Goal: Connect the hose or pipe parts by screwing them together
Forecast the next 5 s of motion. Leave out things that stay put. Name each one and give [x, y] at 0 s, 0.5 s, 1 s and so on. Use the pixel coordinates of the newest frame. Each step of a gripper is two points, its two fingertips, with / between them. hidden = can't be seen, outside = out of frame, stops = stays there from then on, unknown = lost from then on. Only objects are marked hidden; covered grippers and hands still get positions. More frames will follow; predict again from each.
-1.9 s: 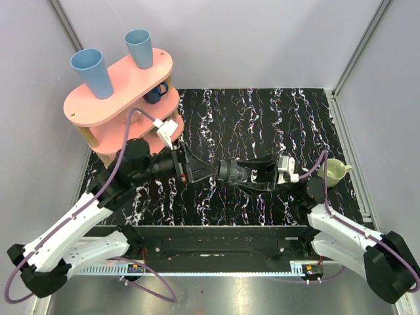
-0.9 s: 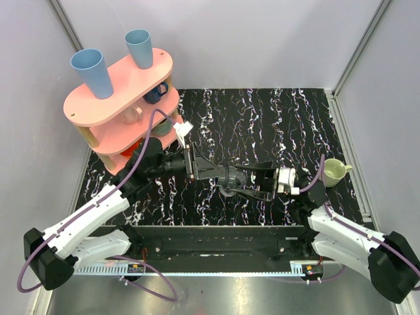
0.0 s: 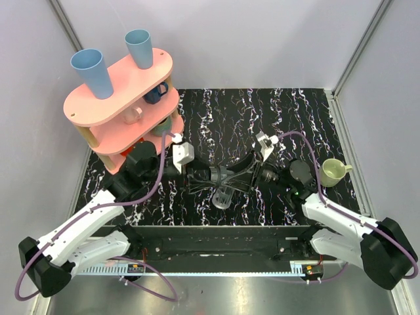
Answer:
clear elbow pipe with grey threaded collar: [222, 185] [221, 186] [226, 174] [229, 176] [228, 180] [227, 179] [222, 184] [216, 187] [219, 181] [222, 176] [222, 174]
left gripper: [214, 185]/[213, 167] [212, 188]/[212, 167] [206, 189]/[197, 168] [217, 175]/[213, 172] [221, 170]/[219, 174] [220, 171]/[218, 174] [214, 180]/[212, 171] [207, 188]/[208, 168] [202, 182]/[195, 161] [208, 173]/[202, 165] [214, 169]/[212, 170]

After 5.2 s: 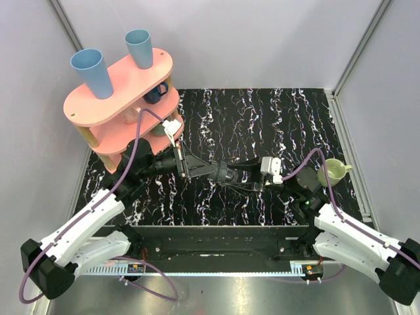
clear elbow pipe with grey threaded collar: [222, 173] [220, 177] [215, 187] [218, 185] [220, 177] [220, 179] [218, 182] stops
left gripper: [216, 169]/[213, 171] [213, 175]/[211, 171] [206, 190]/[204, 181] [205, 192]/[201, 175] [207, 175]/[204, 172] [208, 178]/[206, 176] [205, 185]/[204, 180] [204, 188]/[202, 180] [203, 187]/[201, 173] [204, 178]/[204, 169] [208, 173]/[207, 170]
right gripper: [221, 184]/[227, 165] [219, 184]/[224, 168] [217, 189]/[220, 174] [217, 188]/[220, 172] [219, 188]/[223, 168] [219, 188]/[223, 169] stops

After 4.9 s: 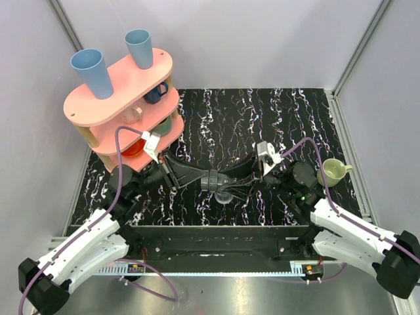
left gripper: [208, 173]/[207, 171] [208, 170]/[207, 169] [210, 174]/[208, 172] [209, 174]/[207, 173] [208, 176]/[206, 174] [209, 180]/[207, 179] [208, 182]/[206, 180] [207, 184]/[205, 182] stops

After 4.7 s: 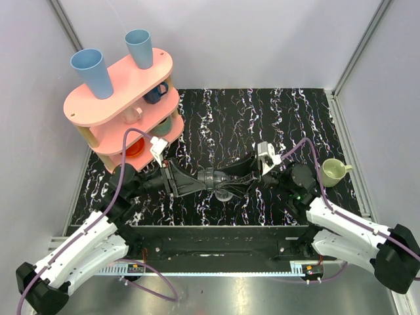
left gripper: [206, 186]/[203, 182] [205, 187]/[203, 183] [205, 188]/[203, 184] [205, 188]/[203, 184] [205, 188]/[203, 184] [203, 187]/[200, 175] [201, 185]/[197, 164] [204, 184]/[198, 176] [210, 181]/[208, 180] [209, 184]/[207, 182] [205, 190]/[203, 183]
right gripper: [216, 186]/[219, 169] [215, 190]/[218, 171] [215, 193]/[216, 170] [214, 193]/[213, 166] [209, 192]/[209, 169] [208, 184]/[211, 167] [210, 180]/[214, 163] [218, 192]/[222, 168] [216, 193]/[219, 169] [213, 192]/[217, 170] [211, 189]/[215, 170]

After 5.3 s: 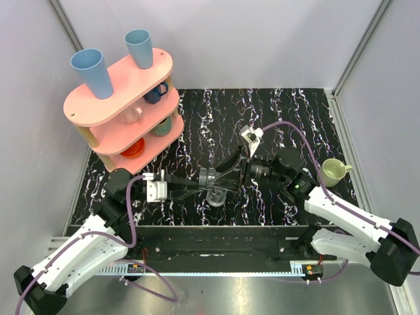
clear elbow pipe with grey threaded collar: [213, 185] [220, 184] [222, 187] [223, 186] [220, 186] [210, 189] [217, 179] [236, 157] [245, 159] [243, 158] [253, 155]
left gripper: [203, 190]/[201, 183] [198, 187]/[192, 168] [210, 177]/[208, 176] [212, 174]/[209, 175] [206, 169]/[204, 169] [202, 177]/[202, 173] [198, 183]/[194, 174] [192, 177]/[182, 169] [183, 183]/[178, 173] stops
right gripper: [211, 183]/[215, 169] [218, 191]/[222, 170] [217, 198]/[220, 174] [217, 197]/[219, 173] [211, 192]/[215, 168] [204, 192]/[208, 172] [210, 183]/[212, 165] [232, 162]/[226, 149] [242, 157]/[233, 148] [242, 153]/[234, 144] [250, 140]/[240, 132]

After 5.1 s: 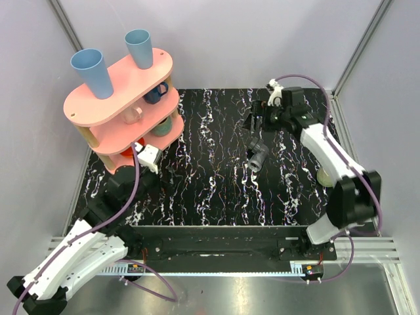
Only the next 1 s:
left gripper: [182, 183]/[178, 173] [162, 190]/[171, 172] [160, 188]/[168, 169]
right gripper: [253, 136]/[243, 127] [272, 166]/[262, 151] [272, 171]/[262, 156]

